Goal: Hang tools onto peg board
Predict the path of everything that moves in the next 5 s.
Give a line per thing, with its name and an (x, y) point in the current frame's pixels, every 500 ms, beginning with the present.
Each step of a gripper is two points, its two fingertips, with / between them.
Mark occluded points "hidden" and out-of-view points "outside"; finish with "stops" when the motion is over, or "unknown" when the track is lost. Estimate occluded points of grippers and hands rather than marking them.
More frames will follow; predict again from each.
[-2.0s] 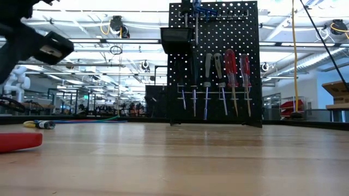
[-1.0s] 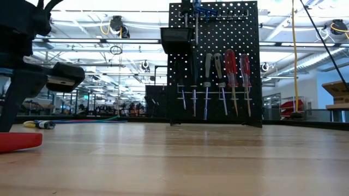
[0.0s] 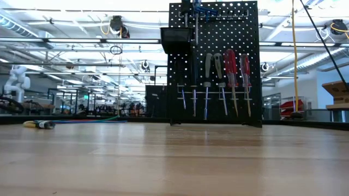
robot's left gripper: outside outside outside outside outside outside (160, 1)/outside (140, 21)/(143, 18) stops
robot's right gripper: outside outside outside outside outside outside outside (236, 13)/(236, 13) (224, 21)/(224, 21) (217, 23)/(217, 23) (220, 24)/(220, 24)

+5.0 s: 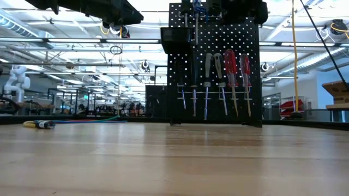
robot's left gripper: (140, 21)/(143, 19) (140, 21)/(143, 19) (140, 21)/(143, 19) (140, 21)/(143, 19) (140, 21)/(143, 19) (138, 36)/(140, 35) (86, 64)/(79, 55) (0, 19)/outside outside outside outside
robot's right gripper: (220, 24)/(220, 24) (217, 32)/(217, 32) (220, 36)/(220, 36) (218, 36)/(222, 37) (213, 21)/(225, 22) outside/(220, 3) (199, 16)/(199, 28) (194, 11)/(195, 24) (191, 4)/(193, 20) outside/(199, 7) outside

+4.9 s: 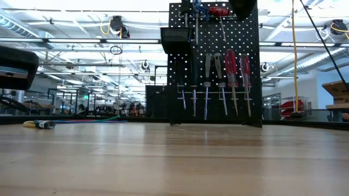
red T-handle hex key: hidden hidden (93, 3) (107, 2) (117, 1) (117, 1) (116, 1) hidden hidden hidden (234, 4)
robot's left gripper: outside outside outside outside outside outside outside outside outside outside (115, 13)/(117, 9)
robot's right gripper: outside outside/(180, 1) outside/(150, 11) outside outside outside outside outside outside (231, 2)/(231, 2) (232, 8)/(232, 8)

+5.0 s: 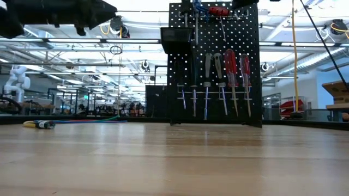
red T-handle hex key: (234, 4) (231, 7) (231, 9) (231, 13) (231, 14) (230, 17) stops
robot's left gripper: (115, 13)/(117, 9) (119, 19)/(120, 16) (119, 21)/(120, 17) (119, 22)/(121, 18) (119, 21)/(121, 18) (119, 21)/(121, 17) (119, 20)/(121, 17) outside outside outside outside
robot's right gripper: (232, 8)/(232, 8) (230, 14)/(230, 14) (231, 23)/(231, 22) (230, 27)/(230, 27) (230, 28)/(232, 28) (227, 28)/(239, 24) (222, 19)/(237, 14) outside (277, 35)/(288, 62) outside outside

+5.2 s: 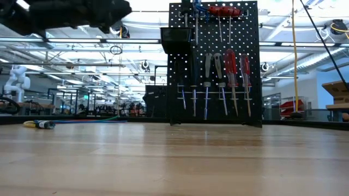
robot's left gripper: (130, 8)/(128, 4) (152, 25)/(151, 21) (154, 27)/(153, 24) (154, 26)/(153, 23) (154, 27)/(153, 24) (154, 28)/(153, 26) (153, 39)/(152, 37) (152, 43)/(151, 41) (154, 33)/(153, 30) stops
robot's right gripper: outside outside outside outside (269, 37)/(269, 37) outside outside outside outside outside outside

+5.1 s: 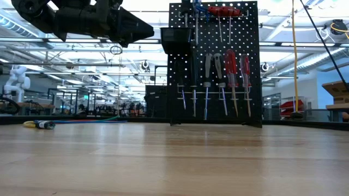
clear safety glasses: hidden hidden (272, 11) (267, 12) (258, 12) hidden hidden hidden hidden (225, 3) (219, 3)
robot's left gripper: (154, 32)/(153, 29) (153, 36)/(152, 33) (153, 35)/(152, 32) (153, 35)/(152, 32) (153, 37)/(151, 34) outside outside outside outside outside outside
robot's right gripper: outside outside (273, 3)/(274, 3) (263, 8)/(263, 8) (255, 10)/(256, 10) outside outside outside outside outside outside

